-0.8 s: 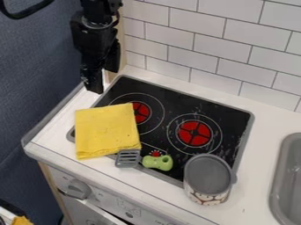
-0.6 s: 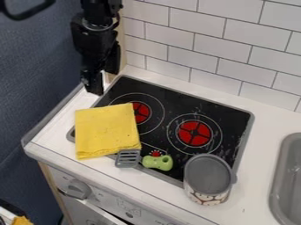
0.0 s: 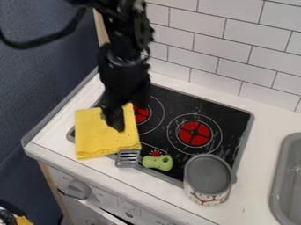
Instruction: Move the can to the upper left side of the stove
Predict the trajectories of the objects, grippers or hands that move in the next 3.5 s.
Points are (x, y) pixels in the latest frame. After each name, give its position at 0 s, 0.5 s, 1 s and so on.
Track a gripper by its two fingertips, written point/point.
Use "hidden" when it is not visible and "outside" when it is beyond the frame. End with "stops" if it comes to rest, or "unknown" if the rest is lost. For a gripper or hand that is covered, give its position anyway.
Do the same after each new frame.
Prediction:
can with gray lid: (208, 179) (208, 179) (208, 179) (208, 179) (206, 175) (193, 154) (177, 121) (170, 104)
spatula with green handle: (143, 160) (143, 160) (143, 160) (143, 160) (143, 160) (142, 161) (137, 165) (137, 165)
black gripper: (119, 130)/(142, 108) (158, 185)/(194, 166) (185, 215)/(226, 208) (200, 219)/(241, 213) (202, 205)/(241, 195) (188, 183)/(225, 174) (176, 144)/(206, 135) (171, 128)/(196, 113)

